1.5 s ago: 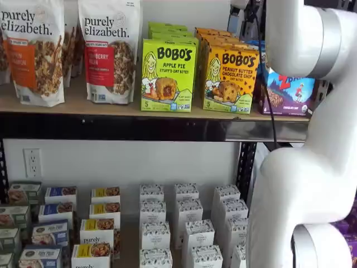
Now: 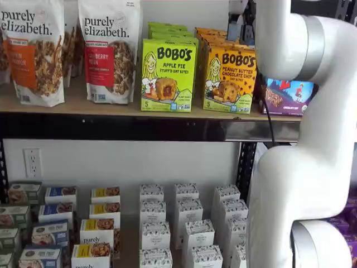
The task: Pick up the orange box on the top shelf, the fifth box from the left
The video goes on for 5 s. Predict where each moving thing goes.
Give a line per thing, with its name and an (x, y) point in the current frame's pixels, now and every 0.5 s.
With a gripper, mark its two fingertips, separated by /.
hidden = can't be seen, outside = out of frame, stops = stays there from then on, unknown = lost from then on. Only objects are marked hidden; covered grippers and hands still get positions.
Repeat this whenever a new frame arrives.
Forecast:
robot gripper: (231, 41)/(245, 45) (231, 43)/(244, 47) (232, 45)/(245, 50) (231, 45)/(244, 53) (228, 45)/(241, 56) (225, 45)/(237, 58) (224, 47)/(235, 63) (225, 50)/(236, 66) (226, 53)/(236, 68) (228, 56)/(236, 69) (229, 58)/(236, 71)

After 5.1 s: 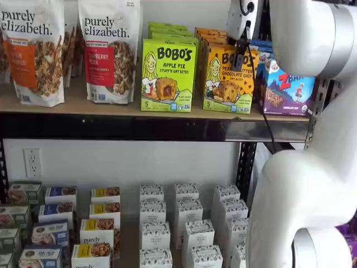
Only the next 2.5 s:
orange Bobo's peanut butter chocolate chip box: (229, 79) (230, 79) (231, 79) (232, 79) (234, 75) (239, 65)
robot gripper: (229, 59)/(236, 71) (230, 60)/(236, 71) (231, 61)/(236, 71) (231, 62)/(237, 71) (234, 58)/(239, 67) (240, 47)/(245, 57)

